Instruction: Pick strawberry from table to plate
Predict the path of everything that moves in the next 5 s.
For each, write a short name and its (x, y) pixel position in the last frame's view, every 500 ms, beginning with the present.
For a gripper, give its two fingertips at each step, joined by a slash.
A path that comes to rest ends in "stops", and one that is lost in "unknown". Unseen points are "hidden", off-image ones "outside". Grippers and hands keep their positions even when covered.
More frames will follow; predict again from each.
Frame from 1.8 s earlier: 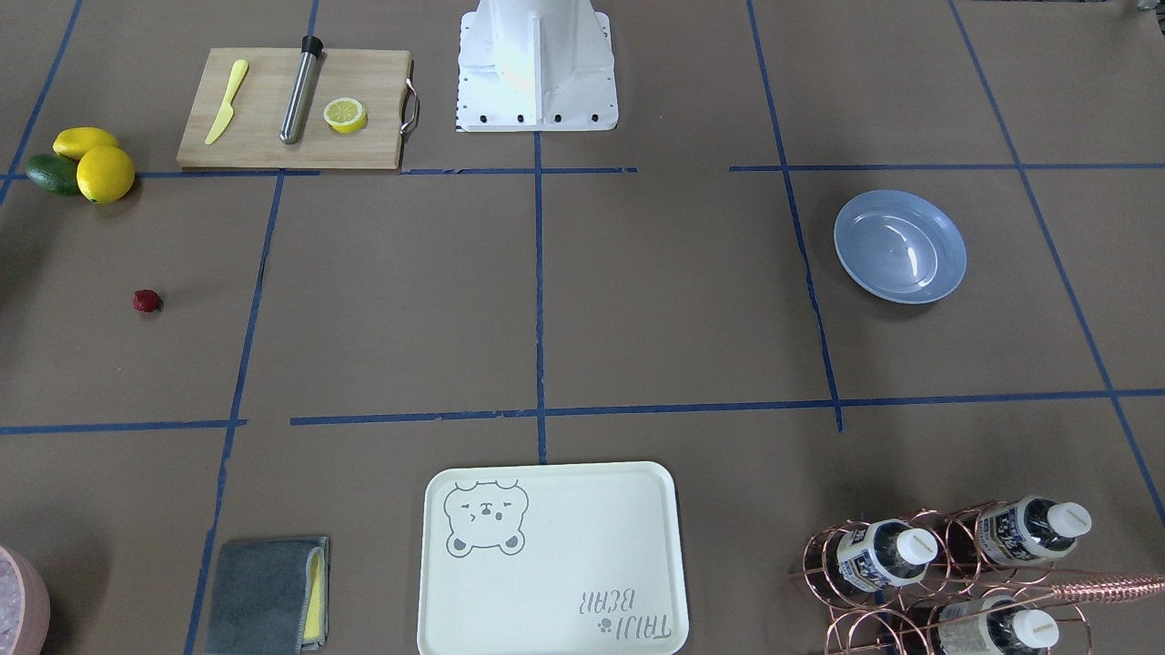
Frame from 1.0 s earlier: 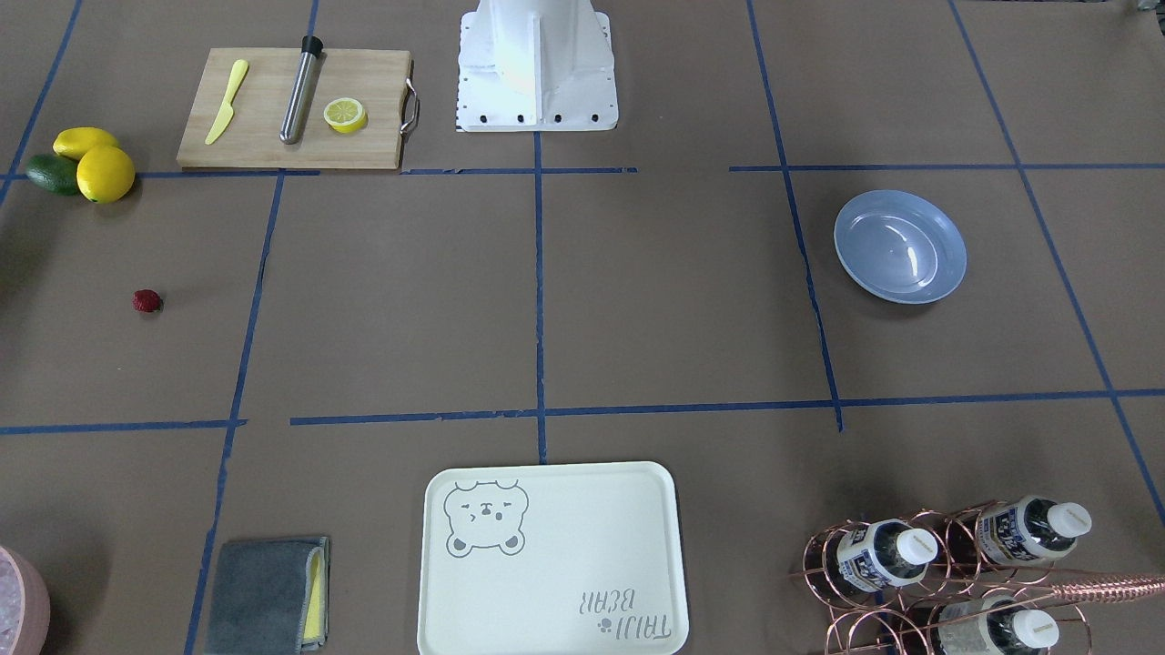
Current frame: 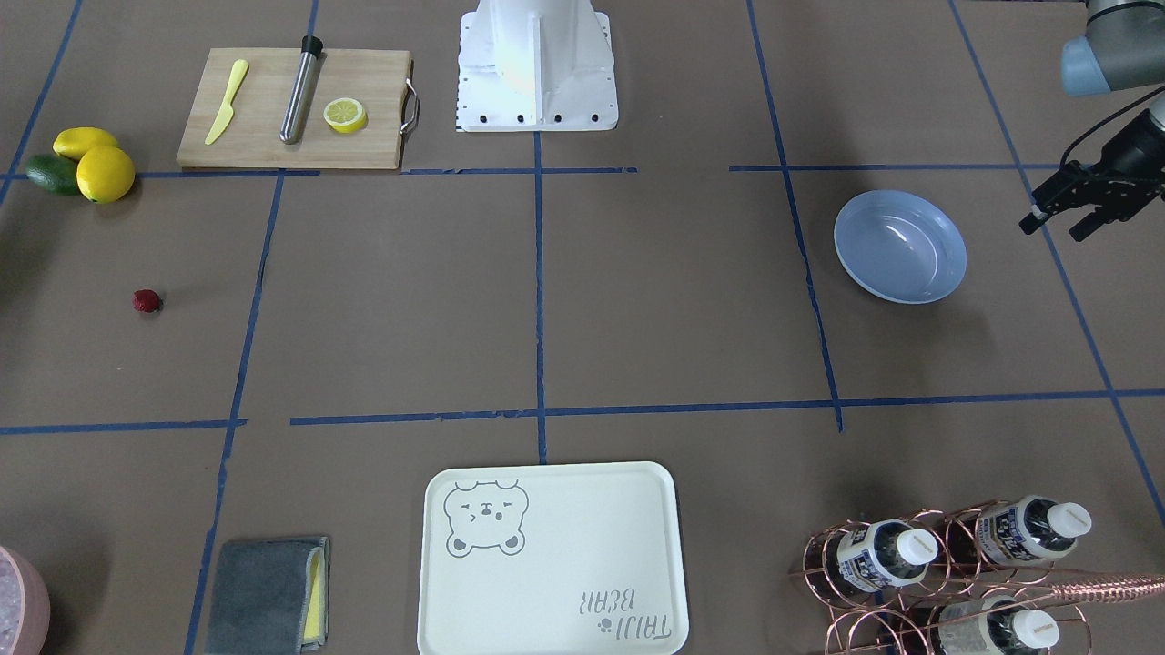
blue plate: (899, 246) (899, 246) (899, 246) (899, 246) (898, 245) (889, 239) (879, 234) (805, 265) (723, 295) (650, 288) (578, 281)
robot's left gripper: (1069, 239)/(1022, 231) (1030, 244)/(982, 241) (1003, 250)/(957, 250) (984, 254)/(944, 254) (962, 257)/(941, 257) (951, 256)/(947, 256) (937, 233)/(935, 233) (876, 270)/(873, 270) (689, 274)/(687, 274) (610, 259)/(607, 260) (597, 250)/(587, 253)

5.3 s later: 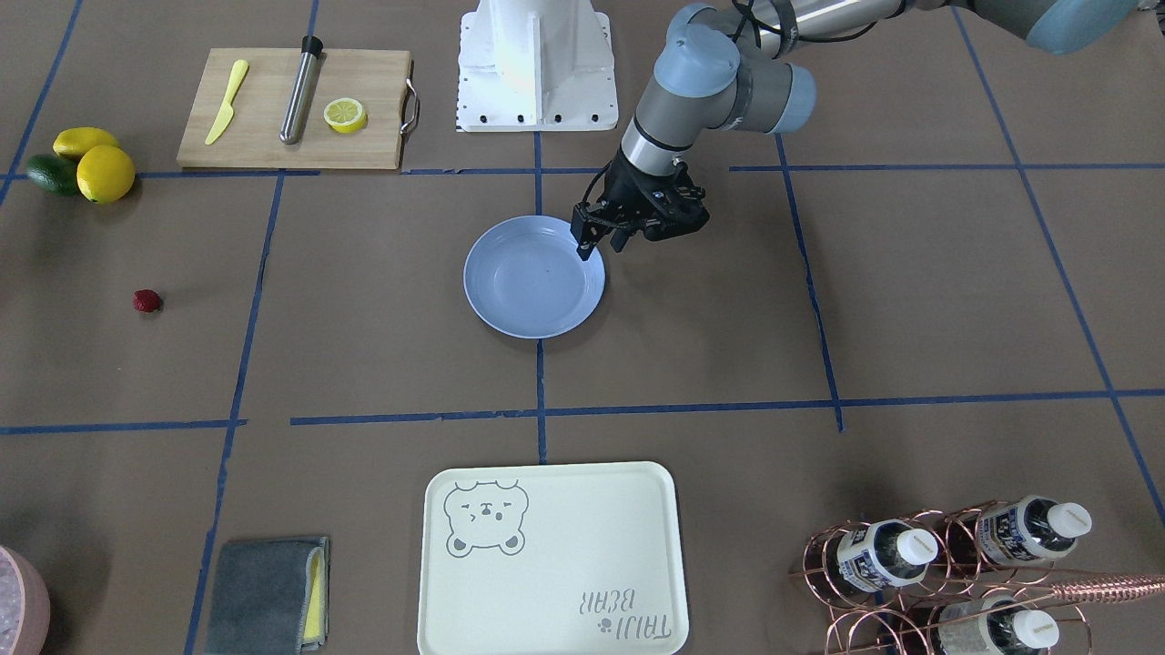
red strawberry: (147, 300) (147, 300) (147, 300) (147, 300) (147, 300) (147, 300) (169, 303) (222, 308) (275, 314) (367, 303) (485, 280)
robot's left gripper: (617, 247)/(583, 254) (682, 248)/(623, 256) (764, 275)/(700, 282) (774, 278)/(709, 285) (779, 279)/(715, 287) (782, 279)/(719, 288) (785, 280)/(722, 289) (795, 283)/(730, 291) (879, 304)/(806, 306) (1028, 320)/(946, 317) (1123, 320)/(1035, 315)
robot's right gripper: outside (92, 293)/(25, 297) (153, 297)/(88, 302) (172, 295)/(108, 302) (173, 295)/(118, 300) (170, 298)/(126, 302) (158, 303)/(136, 306) (153, 306)/(130, 309) (243, 321)/(219, 326) (422, 294)/(398, 299) (517, 273)/(495, 277)

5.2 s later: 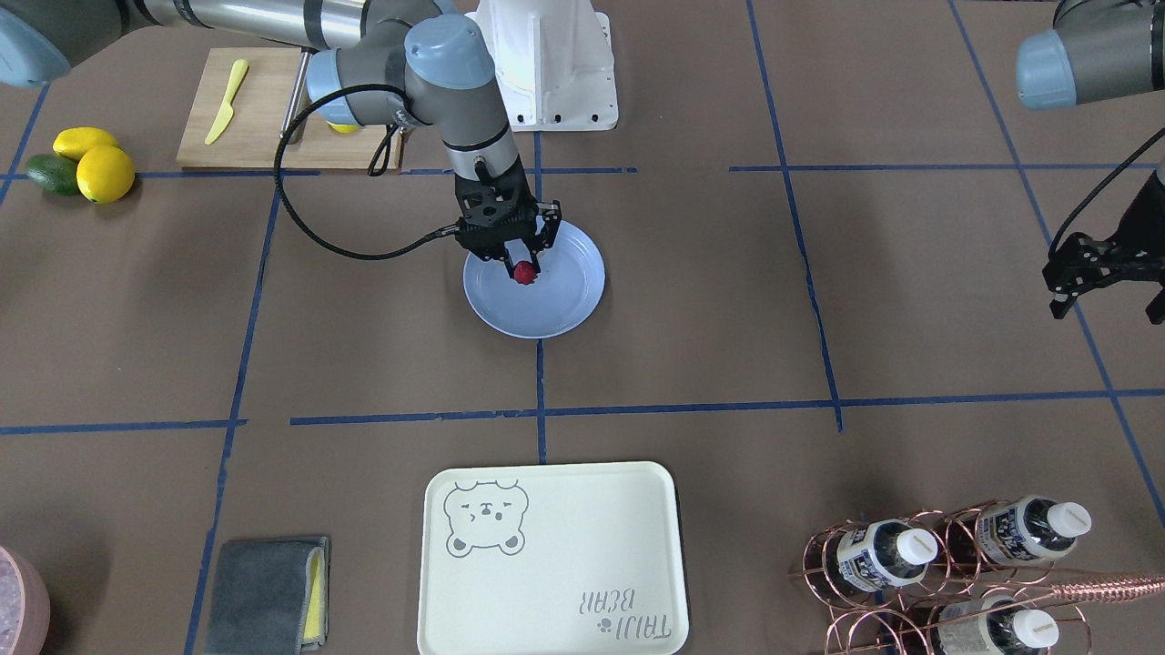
robot's left gripper: (1143, 320)/(1054, 314) outside/(1082, 316) outside/(1087, 316) outside/(1090, 317) outside/(1091, 317) outside/(1117, 312) outside outside outside stops
robot's right gripper: (533, 273)/(512, 278) (543, 278)/(522, 283) (543, 281)/(522, 285) (557, 273)/(508, 282) (549, 263)/(485, 272) (432, 248)/(353, 257) (187, 255)/(91, 275) outside outside outside outside

